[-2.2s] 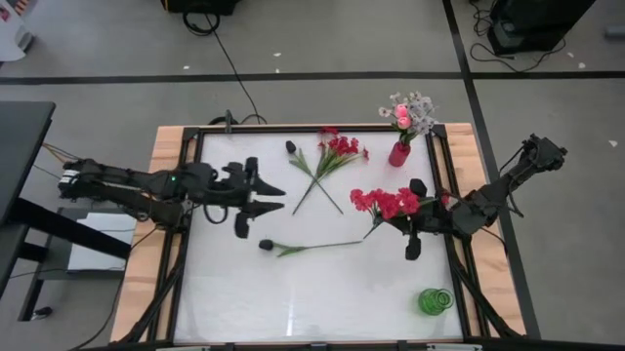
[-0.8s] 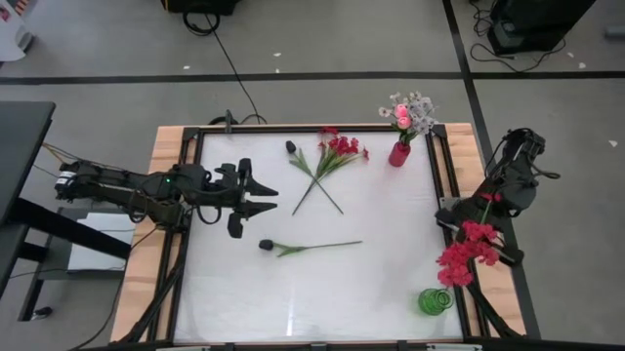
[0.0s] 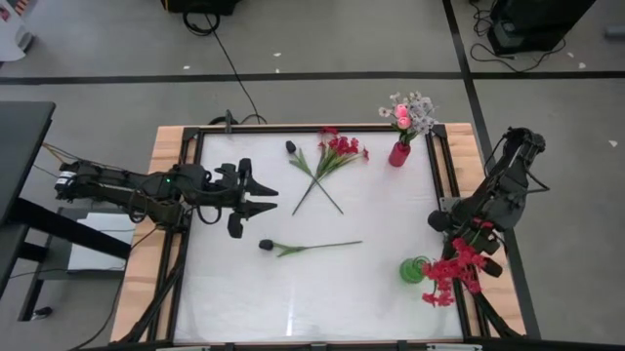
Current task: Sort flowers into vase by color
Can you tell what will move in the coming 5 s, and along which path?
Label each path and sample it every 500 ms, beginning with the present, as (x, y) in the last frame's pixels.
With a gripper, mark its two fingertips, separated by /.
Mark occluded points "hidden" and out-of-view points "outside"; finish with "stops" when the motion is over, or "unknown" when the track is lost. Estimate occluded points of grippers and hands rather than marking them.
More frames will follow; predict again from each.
robot's left gripper: (278, 194)/(277, 205) (278, 194)/(277, 205) (278, 194)/(277, 205) (278, 194)/(277, 205) (278, 194)/(277, 205) (278, 194)/(277, 205) (278, 188)/(277, 199) (279, 182)/(278, 192) (299, 175)/(304, 179) (313, 169)/(321, 175) (315, 170)/(323, 176)
robot's right gripper: (439, 273)/(439, 272) (434, 278)/(432, 276) (464, 291)/(445, 281) (495, 278)/(472, 269) (453, 242)/(438, 226) (396, 192)/(396, 179) (357, 172)/(365, 170) (380, 185)/(390, 186) (382, 189)/(393, 190) (382, 198)/(392, 198) (383, 204)/(393, 203)

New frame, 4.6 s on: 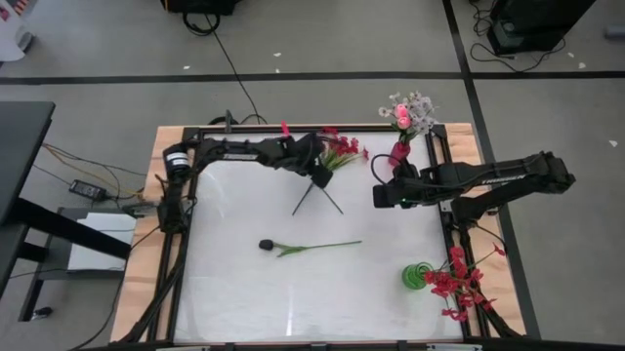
red flower sprig with long leaves: (331, 163) (331, 163) (329, 162) (332, 146) (327, 137) (318, 135) (315, 139) (324, 156) (333, 171) (338, 171) (355, 167)
robot's left gripper: (314, 169)/(322, 175) (313, 170)/(321, 176) (315, 174)/(316, 174) (318, 161)/(319, 161) (310, 143)/(310, 143) (295, 146)/(295, 146) (292, 156)/(292, 156) (312, 185)/(312, 185) (318, 199)/(318, 200) (318, 196)/(318, 199) (295, 174)/(296, 190)
robot's right gripper: (382, 199)/(392, 199) (383, 204)/(393, 203) (383, 204)/(393, 203) (382, 207)/(391, 205) (377, 200)/(386, 199) (374, 197)/(383, 196) (356, 194)/(363, 191) (335, 184)/(338, 177) (316, 195)/(316, 186) (315, 193)/(315, 192) (336, 183)/(337, 182)

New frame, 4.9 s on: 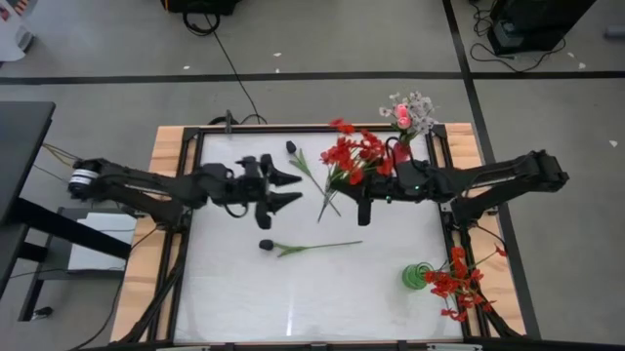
red flower sprig with long leaves: (351, 165) (371, 177) (399, 191) (430, 205) (444, 211) (441, 218) (431, 233) (430, 244) (427, 246) (420, 245) (416, 246)
robot's left gripper: (303, 180)/(303, 195) (278, 166)/(277, 184) stops
robot's right gripper: (331, 184)/(332, 184) (349, 187)/(349, 186) (386, 217)/(386, 216) (425, 237)/(424, 236) (434, 237)/(433, 236) (429, 247)/(428, 246) (423, 258)/(421, 256) (435, 265)/(420, 255) (448, 249)/(436, 238) (440, 221)/(436, 207) (415, 160)/(423, 146)

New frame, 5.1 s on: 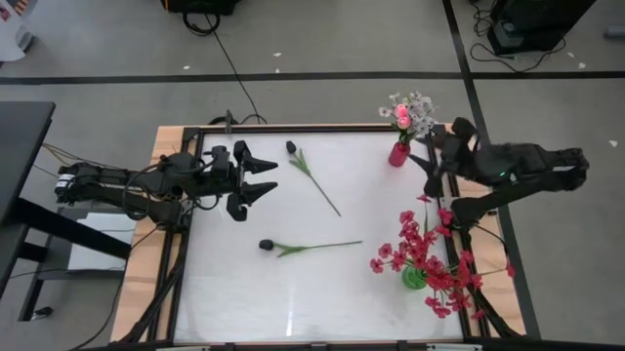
black tulip: (309, 173) (309, 173) (309, 173) (309, 173) (309, 173) (309, 173) (309, 173) (309, 173) (310, 175) (291, 136) (284, 135)
robot's left gripper: (278, 166)/(277, 184) (278, 164)/(278, 182) (278, 164)/(278, 182) (280, 166)/(280, 182) (289, 173)/(289, 185) (295, 180)/(302, 185) (276, 178)/(282, 182) (272, 184)/(279, 189) (269, 187)/(276, 191) (268, 185)/(275, 191) (278, 154)/(282, 167)
robot's right gripper: (408, 154)/(416, 139) (358, 160)/(362, 145) (325, 183)/(330, 172) (338, 184)/(346, 176) (337, 181)/(347, 175) (323, 183)/(331, 177) (313, 181)/(320, 175) (310, 183)/(318, 177) (313, 182)/(313, 182) (294, 146)/(295, 146) (284, 129)/(284, 129)

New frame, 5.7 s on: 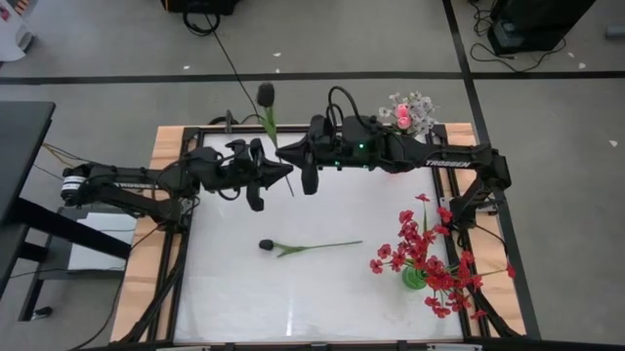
black tulip: (274, 134) (284, 145) (302, 141) (336, 135) (382, 148) (433, 155) (447, 191) (453, 211) (455, 214) (452, 226) (449, 235)
robot's left gripper: (293, 167)/(293, 168) (294, 182)/(294, 182) (289, 179)/(289, 186) (266, 170)/(265, 184) stops
robot's right gripper: (277, 154)/(278, 152) (278, 161)/(280, 152) (292, 155)/(293, 154) (333, 139)/(333, 137) (367, 157)/(367, 156) (425, 158)/(425, 157) (443, 201)/(443, 200) (447, 223)/(446, 222) (450, 228)/(449, 227) (446, 238)/(445, 237) (442, 248)/(438, 246)

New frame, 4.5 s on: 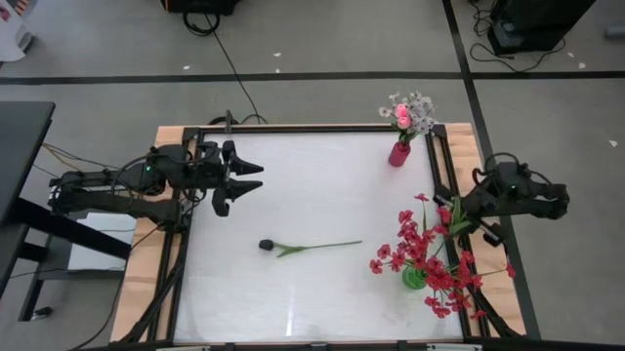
black tulip: (452, 226) (449, 235) (458, 236) (457, 241) (454, 252) (453, 249) stops
robot's right gripper: (446, 238)/(445, 237) (442, 248)/(438, 246) (460, 250)/(446, 245) (451, 249)/(438, 240) (468, 257)/(453, 253) (460, 251)/(445, 240) (449, 244)/(438, 231) (427, 189)/(428, 175) (378, 176)/(379, 160) (319, 220)/(320, 207) (313, 252)/(311, 240)

